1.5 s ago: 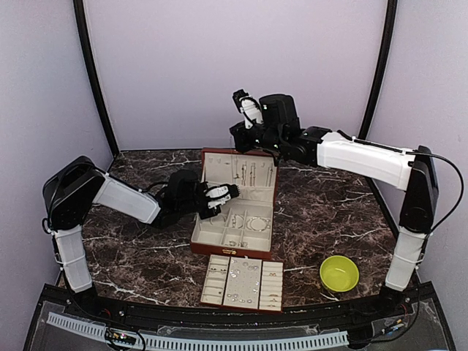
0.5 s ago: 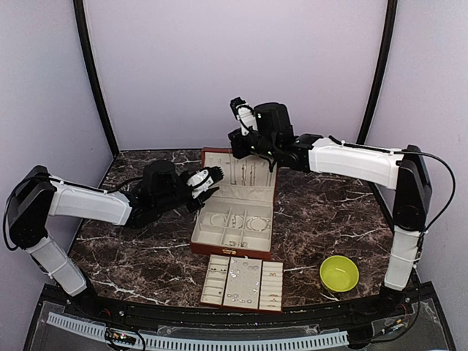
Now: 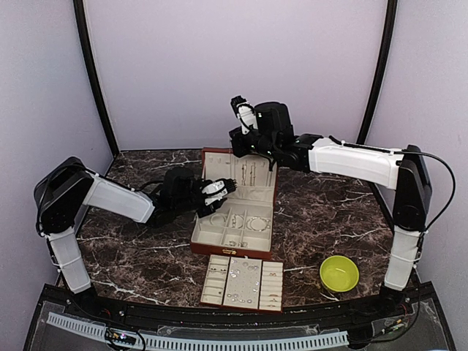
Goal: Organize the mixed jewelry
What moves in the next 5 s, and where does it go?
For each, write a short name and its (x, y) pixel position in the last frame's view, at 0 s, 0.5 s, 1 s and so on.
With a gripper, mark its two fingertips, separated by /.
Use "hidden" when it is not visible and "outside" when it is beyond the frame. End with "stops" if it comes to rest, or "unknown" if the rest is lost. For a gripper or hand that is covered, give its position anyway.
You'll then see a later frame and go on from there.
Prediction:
thin silver chain necklace: (232, 167) (232, 167) (232, 167) (231, 167) (229, 170) (227, 173) (224, 175) stops
robot's left gripper: (221, 187)/(225, 199) (225, 179)/(228, 187) (225, 183)/(228, 190) (226, 186)/(226, 187) (225, 189)/(225, 189) (226, 190)/(226, 191) (223, 187)/(224, 189) (208, 169)/(215, 179) (175, 147)/(190, 161) (166, 145)/(183, 159) (163, 147)/(181, 161)
robot's right gripper: (231, 134)/(231, 134) (231, 134)/(231, 134) (231, 134)/(231, 134) (230, 133)/(230, 133) (228, 136)/(228, 136) (224, 144)/(224, 144) (219, 149)/(219, 149) (227, 144)/(227, 144) (225, 145)/(225, 145) (220, 153)/(220, 153) (218, 157)/(218, 157)

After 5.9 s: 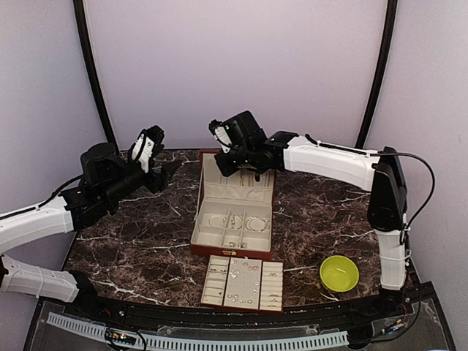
robot's right gripper: (222, 159)/(222, 159) (221, 161)/(221, 161) (223, 161)/(223, 161) (225, 160)/(225, 160) (225, 159)/(225, 159) (231, 159)/(231, 159) (228, 160)/(228, 160) (226, 157)/(226, 157) (228, 158)/(228, 158) stops

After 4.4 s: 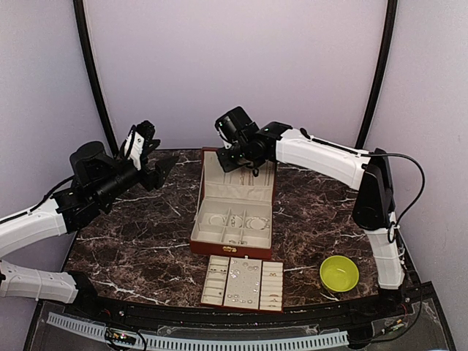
robot's right gripper: (229, 158)/(230, 158) (229, 158)/(231, 157) (223, 166)/(230, 163) (212, 158)/(232, 147) (220, 160)/(241, 141) (226, 167)/(239, 150) (228, 163)/(238, 150) (228, 161)/(238, 150) (229, 160)/(238, 150) (228, 161)/(241, 147) (226, 152)/(245, 133)

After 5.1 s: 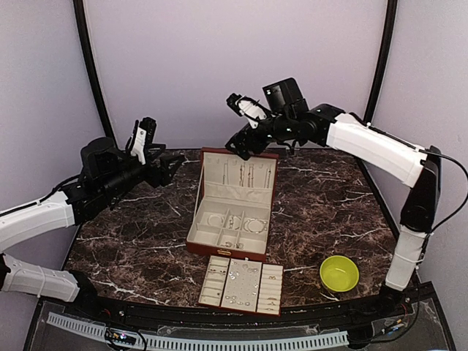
robot's left gripper: (164, 147)/(183, 157) (174, 165)/(187, 167) (183, 185)/(191, 189) (181, 190)/(188, 195) (183, 193)/(188, 197) (184, 197)/(184, 198) (174, 193)/(174, 193) (186, 191)/(191, 195) (184, 193)/(189, 197) stops
robot's right gripper: (227, 147)/(247, 129) (268, 152)/(289, 141) (284, 158)/(305, 151) (285, 161)/(306, 155) (285, 162)/(306, 157) (288, 160)/(309, 155) (288, 158)/(308, 154) (286, 159)/(305, 155) (285, 159)/(305, 156) (284, 161)/(304, 157) (285, 163)/(304, 160)

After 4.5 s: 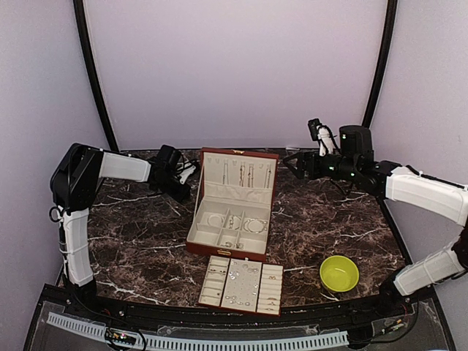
robot's left gripper: (186, 194)/(189, 196) (185, 196)/(186, 196) (176, 194)/(177, 194) (177, 186)/(177, 187) (181, 177)/(181, 177) (173, 192)/(177, 194) (173, 207)/(178, 206) (173, 209)/(178, 208) (174, 209)/(176, 209) (177, 208)/(177, 208) (175, 182)/(175, 182)
robot's right gripper: (284, 161)/(304, 157) (285, 163)/(304, 160) (285, 163)/(305, 159) (274, 164)/(292, 158) (216, 183)/(232, 169) (194, 189)/(212, 176) (213, 182)/(233, 171) (221, 183)/(241, 172) (222, 182)/(243, 171) (226, 182)/(247, 172) (231, 177)/(252, 167)

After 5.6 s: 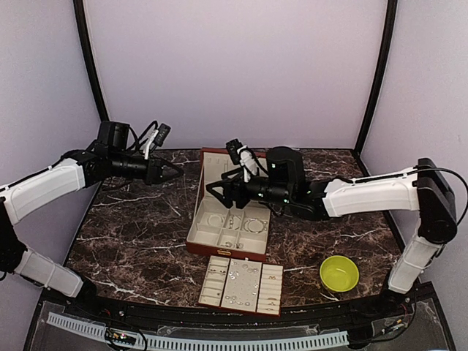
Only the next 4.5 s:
chain necklace with gold charms: (184, 197) (185, 196) (185, 196) (184, 195) (184, 194) (193, 179) (212, 173) (239, 169) (250, 167) (246, 169)
robot's left gripper: (182, 172)/(182, 172) (183, 170)/(183, 170) (183, 170)/(183, 170) (182, 169)/(182, 169) (181, 168)/(181, 168) (177, 158)/(177, 158) (200, 157)/(201, 161) (207, 166)/(212, 177) (218, 184)/(220, 191) (221, 182)/(223, 188)
robot's right gripper: (207, 188)/(221, 178) (189, 186)/(200, 176) (181, 182)/(189, 174) (180, 184)/(187, 178) (182, 182)/(187, 178) (192, 157)/(192, 157) (218, 143)/(218, 143) (243, 129)/(243, 129) (251, 134)/(251, 134) (251, 134)/(251, 134)

